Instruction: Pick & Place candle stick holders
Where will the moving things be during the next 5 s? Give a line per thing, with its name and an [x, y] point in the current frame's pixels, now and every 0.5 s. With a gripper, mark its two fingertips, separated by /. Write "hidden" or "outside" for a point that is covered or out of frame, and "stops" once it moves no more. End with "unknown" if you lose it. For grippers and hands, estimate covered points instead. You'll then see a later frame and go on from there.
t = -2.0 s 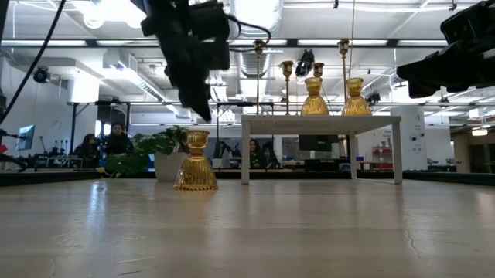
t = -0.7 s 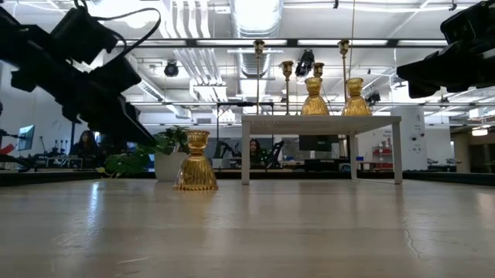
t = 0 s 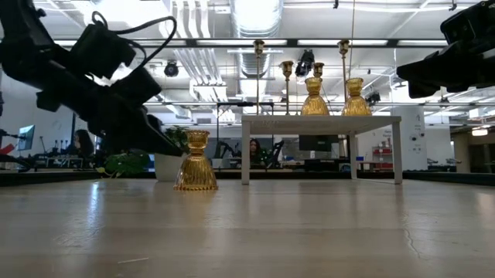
amber ribbed glass candlestick holder: [196, 162] [207, 162] [214, 162] [226, 157] [240, 135] [257, 96] [263, 85] [269, 90] [269, 98] stops
robot's left gripper: [181, 155]/[176, 154] [206, 157]/[203, 155] [220, 163]/[218, 162] [234, 154]/[234, 151] [247, 132]/[248, 127] [262, 89]/[265, 84] [265, 75]/[270, 71] [272, 88]/[277, 86] [272, 99]/[277, 97] [272, 102]/[277, 100] [271, 103]/[278, 100]

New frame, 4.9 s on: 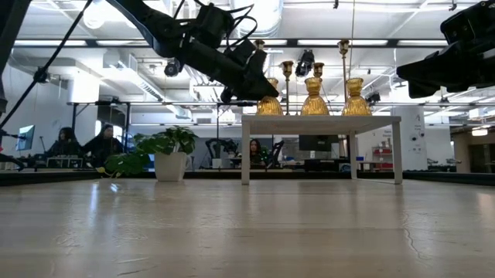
robot's left gripper: [271, 103]/[278, 100] [274, 101]/[280, 97] [271, 104]/[278, 99] [267, 105]/[277, 98] [259, 100]/[268, 93] [237, 78]/[244, 68] [210, 31]/[213, 9] [187, 5]/outside [151, 20]/outside [130, 29]/[106, 6] [126, 72]/[100, 54]

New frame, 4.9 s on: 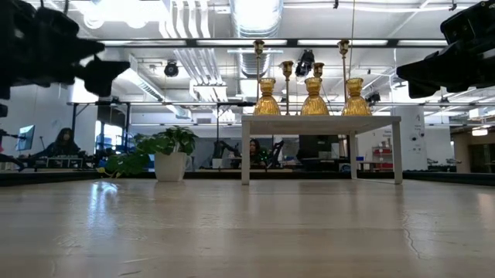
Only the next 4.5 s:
robot's left gripper: [129, 68]/[105, 50] [121, 70]/[93, 57] [125, 71]/[105, 60] [123, 69]/[99, 56] [121, 80]/[111, 73] [118, 79]/[116, 77] stops

